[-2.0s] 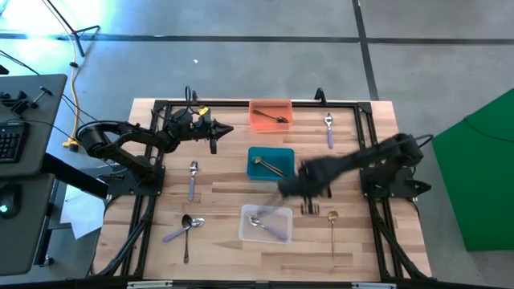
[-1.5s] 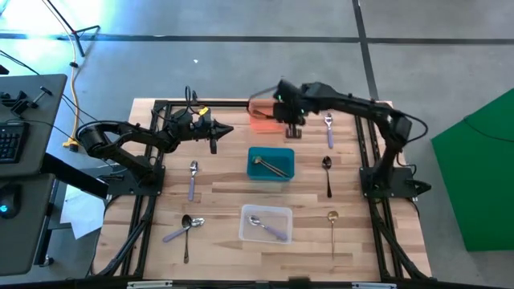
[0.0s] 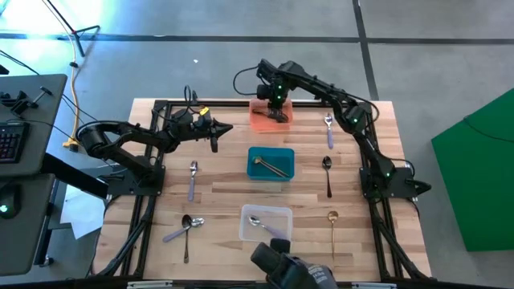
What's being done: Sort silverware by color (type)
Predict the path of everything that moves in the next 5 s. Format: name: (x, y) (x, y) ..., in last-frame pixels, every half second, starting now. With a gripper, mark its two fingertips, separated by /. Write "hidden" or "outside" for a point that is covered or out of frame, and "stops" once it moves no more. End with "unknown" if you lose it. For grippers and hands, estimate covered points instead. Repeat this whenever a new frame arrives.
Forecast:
robot's left gripper: (233, 126)/(233, 126) (232, 126)/(232, 126) (232, 142)/(232, 142) (208, 175)/(208, 175) (183, 210)/(183, 210) (175, 227)/(178, 233) (177, 229)/(179, 233) (176, 231)/(176, 232) (189, 225)/(190, 227) (176, 229)/(178, 236) (180, 225)/(182, 231)
robot's right gripper: (272, 111)/(272, 108) (251, 109)/(251, 109) (278, 121)/(278, 121) (296, 138)/(296, 138) (295, 144)/(295, 144) (293, 156)/(293, 156) (293, 159)/(293, 159) stops

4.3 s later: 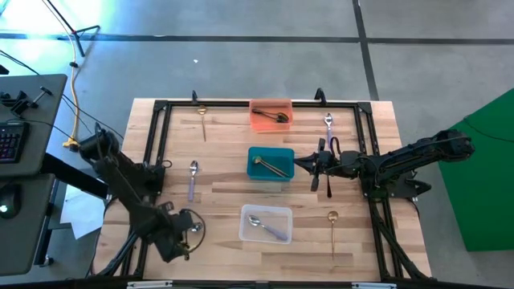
purple-handled spoon: (183, 232) (181, 232) (184, 231) (197, 224) (248, 202) (266, 216) (261, 220) stops
robot's left gripper: (178, 228)/(180, 235) (180, 225)/(182, 232) (180, 229)/(180, 230) (196, 225)/(197, 226) (254, 202)/(254, 203) (267, 218)/(267, 219) (260, 218)/(260, 220) (263, 212)/(261, 218) (256, 198)/(256, 198) (246, 171)/(246, 171) (239, 153)/(239, 153)
robot's right gripper: (293, 161)/(293, 161) (293, 161)/(293, 161) (293, 161)/(293, 161) (293, 161)/(293, 161) (293, 161)/(293, 161) (293, 162)/(293, 162) (293, 162)/(293, 162) (293, 162)/(293, 162) (295, 160)/(295, 160) (299, 160)/(300, 158) (319, 163)/(326, 160)

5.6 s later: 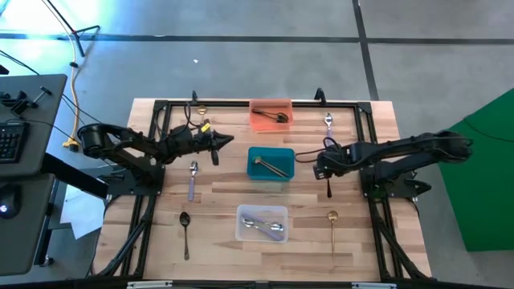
black spoon: (328, 175) (327, 174) (317, 159) (291, 115) (271, 113) (270, 117) stops
robot's left gripper: (234, 137)/(234, 137) (234, 137)/(234, 137) (231, 131)/(231, 131) (229, 126)/(229, 126) (228, 124)/(228, 124) (227, 123)/(227, 123) (228, 124)/(228, 124) (231, 121)/(231, 121) (212, 114)/(215, 115) (198, 114)/(204, 116) (202, 117)/(205, 118)
robot's right gripper: (325, 172)/(332, 170) (324, 175)/(328, 175) (315, 158)/(315, 158) (284, 107)/(284, 107) (267, 108)/(267, 108) (267, 115)/(267, 114) (264, 113)/(264, 112) (268, 116)/(268, 116) (304, 115)/(304, 115) (311, 122)/(311, 122) (311, 121)/(311, 121)

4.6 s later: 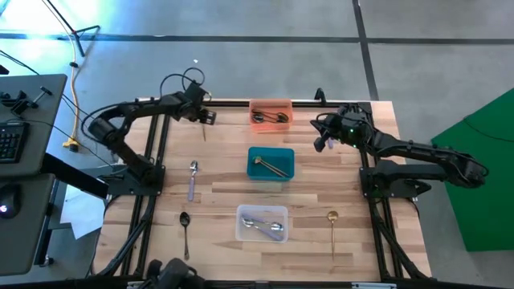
gold spoon: (203, 122) (202, 122) (213, 122) (233, 125) (267, 143) (272, 154) (272, 157) stops
robot's left gripper: (199, 116)/(205, 117) (203, 118)/(205, 119) (206, 124)/(206, 124) (237, 118)/(237, 118) (273, 144)/(273, 144) (279, 153)/(279, 153) (277, 157)/(277, 157) (279, 158)/(279, 161) (286, 152)/(286, 153) (260, 140)/(260, 140) (247, 136)/(247, 136)
robot's right gripper: (311, 121)/(311, 121) (311, 121)/(311, 121) (311, 121)/(311, 121) (311, 121)/(311, 121) (317, 120)/(317, 120) (323, 117)/(323, 117) (323, 118)/(323, 118) (324, 120)/(324, 120) (324, 122)/(325, 122) (324, 120)/(330, 118) (327, 123)/(334, 122)

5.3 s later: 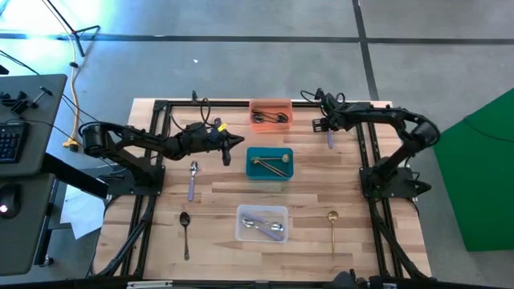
purple-handled spoon: (329, 130) (325, 135) (320, 140) (297, 164) (270, 200) (261, 218) stops
robot's left gripper: (245, 138)/(245, 139) (243, 136)/(243, 136) (243, 136)/(243, 137) (244, 135)/(244, 135) (245, 138)/(245, 138) (246, 139)/(246, 140) (245, 141)/(245, 141) (245, 141)/(245, 141) (245, 147)/(245, 147) (219, 178)/(219, 178) (190, 222)/(190, 222)
robot's right gripper: (326, 126)/(333, 125) (326, 129)/(328, 129) (317, 134)/(317, 134) (298, 159)/(298, 159) (260, 199)/(260, 199) (255, 217)/(256, 217) (256, 220)/(257, 214) (274, 193)/(274, 193) (290, 165)/(290, 165) (310, 147)/(310, 147) (309, 144)/(309, 144)

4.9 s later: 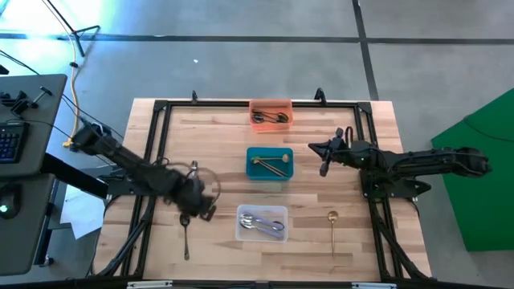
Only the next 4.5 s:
black spoon: (186, 234) (186, 234) (186, 234) (186, 234) (203, 200) (220, 150) (249, 112) (268, 111) (271, 116) (271, 118)
robot's left gripper: (197, 212)/(197, 212) (184, 227)/(190, 227) (182, 229)/(190, 229) (187, 229)/(189, 230) (207, 202)/(207, 202) (221, 151)/(221, 151) (249, 105)/(249, 105) (279, 106)/(279, 106) (272, 110)/(272, 111) (271, 109)/(271, 112)

